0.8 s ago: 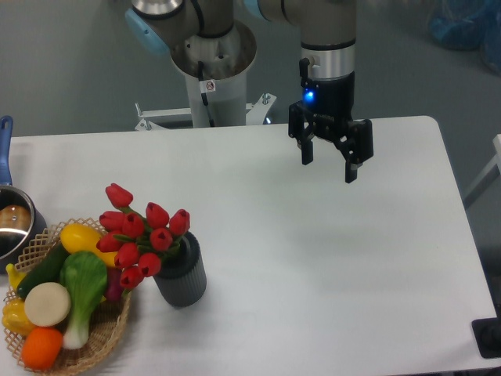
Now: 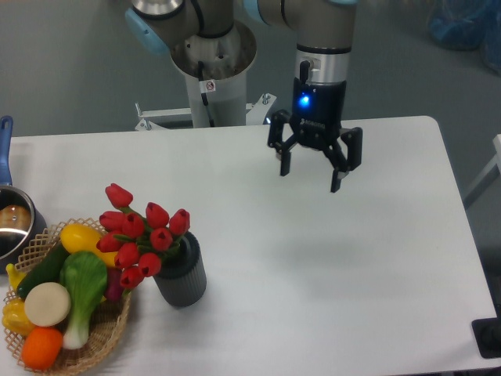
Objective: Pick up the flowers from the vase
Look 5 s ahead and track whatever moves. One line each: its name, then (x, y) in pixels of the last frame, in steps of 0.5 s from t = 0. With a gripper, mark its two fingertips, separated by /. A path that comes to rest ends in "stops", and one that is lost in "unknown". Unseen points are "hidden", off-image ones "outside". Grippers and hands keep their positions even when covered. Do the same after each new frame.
red tulip bouquet: (145, 239) (145, 239) (145, 239) (145, 239) (145, 239) (145, 239) (145, 239) (145, 242) (142, 237) (139, 229) (133, 206)
gripper: (335, 188)/(289, 174) (289, 213)/(243, 190) (236, 229)/(197, 199) (205, 248)/(171, 213) (188, 257)/(157, 219) (177, 261)/(147, 221) (172, 263)/(150, 233) (165, 258)/(153, 242) (165, 254)/(157, 243) (158, 245)/(149, 233) (149, 225)/(138, 213)

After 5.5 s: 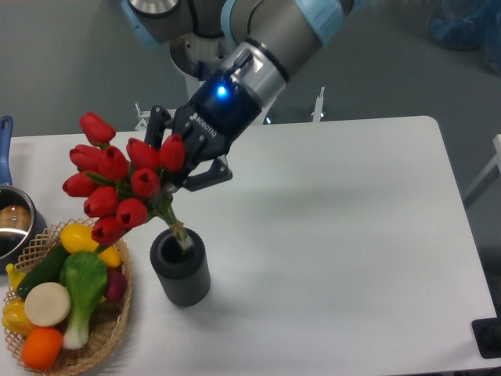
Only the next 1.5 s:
red tulip bouquet: (128, 181) (133, 163) (186, 157) (257, 164)
gripper: (151, 201)/(139, 189) (156, 186)/(142, 173) (213, 172)/(196, 161) (296, 178)/(278, 170)

